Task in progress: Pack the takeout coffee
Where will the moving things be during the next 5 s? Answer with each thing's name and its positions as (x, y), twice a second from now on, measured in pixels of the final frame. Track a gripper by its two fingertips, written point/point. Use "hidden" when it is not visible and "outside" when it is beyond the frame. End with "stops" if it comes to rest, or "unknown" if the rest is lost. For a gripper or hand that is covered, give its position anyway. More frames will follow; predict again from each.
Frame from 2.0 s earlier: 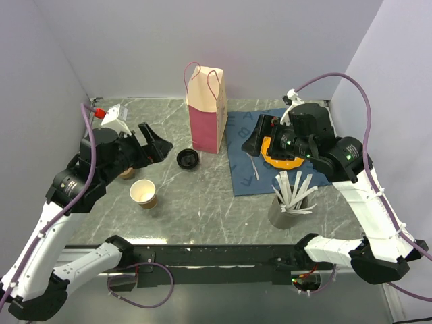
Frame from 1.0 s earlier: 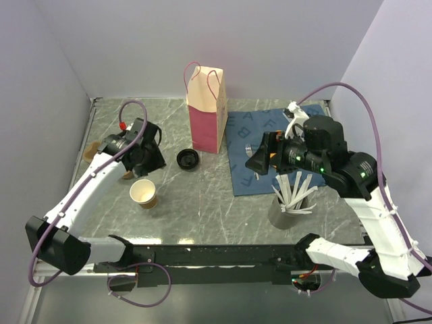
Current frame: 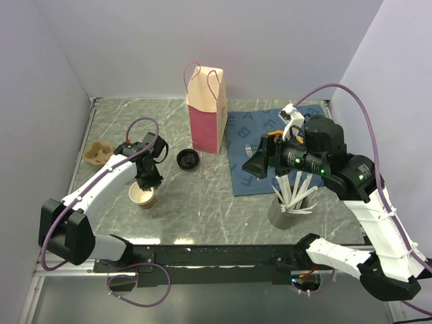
brown paper cup: (142, 195) (140, 195) (139, 195) (139, 194) (136, 189) (134, 179) (161, 186) (189, 193) (203, 196) (206, 196) (207, 196)
brown paper cup: (143, 196) (141, 196) (141, 196) (141, 195) (141, 192) (141, 190) hidden hidden hidden hidden (142, 186)
robot's left gripper: (150, 189)/(154, 188) (150, 188)/(151, 188) (148, 189)/(150, 188) (147, 187)/(149, 187) (146, 183)/(146, 183) (144, 175)/(144, 175) (158, 154)/(158, 154) (204, 183)/(204, 183) (208, 191)/(218, 193) (195, 161)/(208, 159) (191, 155)/(201, 156)
robot's right gripper: (244, 166)/(263, 161) (243, 165)/(262, 161) (241, 165)/(260, 160) (240, 163)/(259, 159) (239, 164)/(258, 162) (239, 164)/(257, 161) (241, 160)/(260, 157) (274, 156)/(296, 156) (276, 160)/(297, 161) (274, 163)/(296, 163) (271, 168)/(292, 168)

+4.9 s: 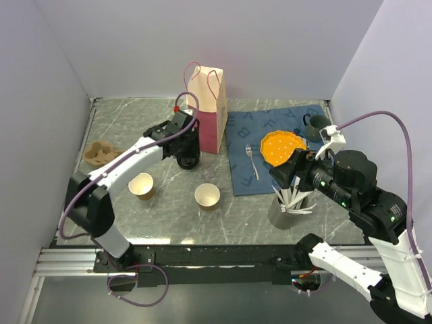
black plastic lid: (188, 159) (188, 159) (187, 159) (185, 162) (184, 163) (183, 164) (182, 163) (183, 162) (196, 155) (215, 144) (221, 137)
robot's left gripper: (187, 155)/(198, 155) (192, 160)/(200, 162) (194, 162)/(198, 163) (194, 163)/(196, 163) (192, 166)/(194, 167) (192, 166)/(192, 166) (192, 164)/(192, 164) (191, 165)/(191, 165) (204, 159)/(204, 159) (220, 142)/(220, 141) (221, 129)/(221, 129)
robot's right gripper: (271, 169)/(292, 168) (273, 164)/(294, 166) (272, 164)/(294, 165) (273, 163)/(295, 165) (273, 163)/(294, 165) (271, 163)/(293, 165) (270, 162)/(291, 164) (268, 162)/(288, 164) (252, 160)/(269, 160) (236, 150)/(243, 153) (233, 139)/(237, 136)

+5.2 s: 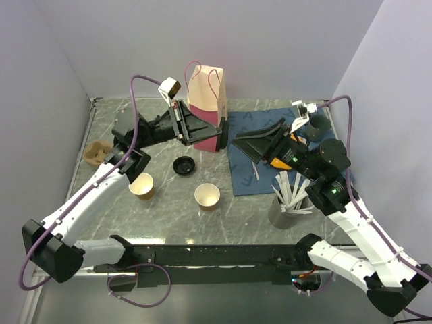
black plastic lid: (223, 134) (223, 135) (221, 134) (216, 147) (210, 170) (208, 189) (207, 190) (207, 191) (207, 193) stops
robot's left gripper: (221, 130)/(221, 130) (222, 131)/(222, 130) (222, 131)/(221, 127) (192, 138)/(202, 126) (151, 167)/(168, 152) (129, 174)/(146, 157) (129, 178)/(146, 160) (131, 182)/(147, 164) stops
robot's right gripper: (233, 138)/(237, 133) (225, 135)/(229, 131) (224, 135)/(224, 135) (223, 146)/(223, 146) (206, 174)/(206, 174) (203, 189)/(203, 189) (203, 194)/(203, 194) (203, 194)/(203, 194) (201, 192)/(201, 192) (199, 195)/(199, 195) (198, 197)/(198, 196)

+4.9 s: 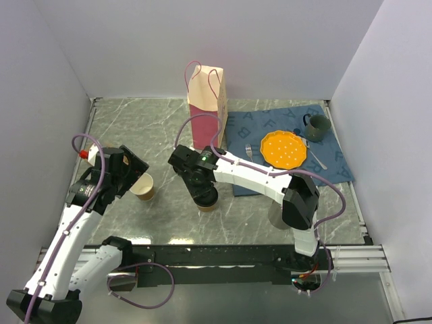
robot's left gripper: (129, 183)/(145, 165) (132, 181)/(150, 164) (173, 184)/(188, 175) (186, 193)/(198, 187) (189, 198)/(198, 194) (187, 199)/(199, 193) (189, 195)/(200, 191) (184, 193)/(197, 188) (185, 194)/(197, 190) stops
robot's right gripper: (198, 196)/(198, 196) (188, 191)/(195, 188) (211, 184)/(223, 180) (208, 189)/(218, 186) (210, 196)/(217, 194) (210, 195)/(216, 194) (208, 194)/(214, 191) (208, 193)/(213, 191) (207, 187)/(213, 184) (211, 192)/(217, 191) (211, 193)/(217, 194)

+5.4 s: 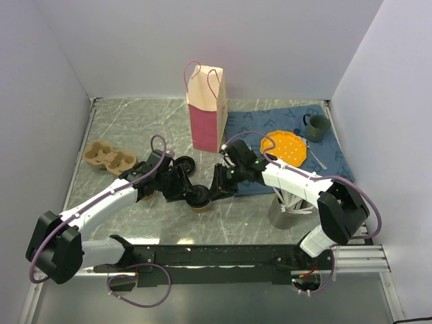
robot's left gripper: (185, 198)/(195, 193) (185, 198)/(195, 193) (187, 199)/(196, 194) (187, 198)/(197, 193) (189, 194)/(199, 190) (185, 194)/(198, 189) (184, 200)/(192, 195) (188, 208)/(194, 201) (190, 207)/(197, 201) (194, 203)/(196, 201) (195, 203)/(197, 202)
robot's right gripper: (208, 198)/(212, 199) (209, 200)/(213, 201) (210, 200)/(211, 200) (211, 196)/(217, 197) (206, 187)/(216, 187) (206, 191)/(214, 190) stops

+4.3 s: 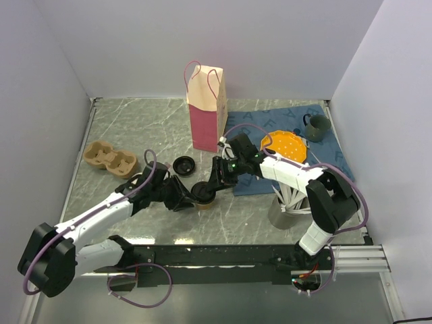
robot's left gripper: (192, 205)/(197, 201) (195, 203)/(197, 202) (196, 204)/(197, 203) (195, 208)/(198, 204) (197, 208)/(200, 205) (187, 209)/(198, 202) (167, 197)/(181, 189) (179, 180)/(192, 176) (187, 186)/(196, 184) (185, 193)/(194, 190) (179, 197)/(191, 191)
robot's right gripper: (206, 190)/(213, 191) (207, 190)/(213, 191) (208, 190)/(213, 191) (208, 190)/(213, 190) (208, 189)/(213, 190) (206, 188)/(211, 187) (203, 188)/(213, 185) (212, 188)/(224, 190) (209, 196)/(217, 199) (210, 193)/(216, 195) (214, 180)/(221, 181)

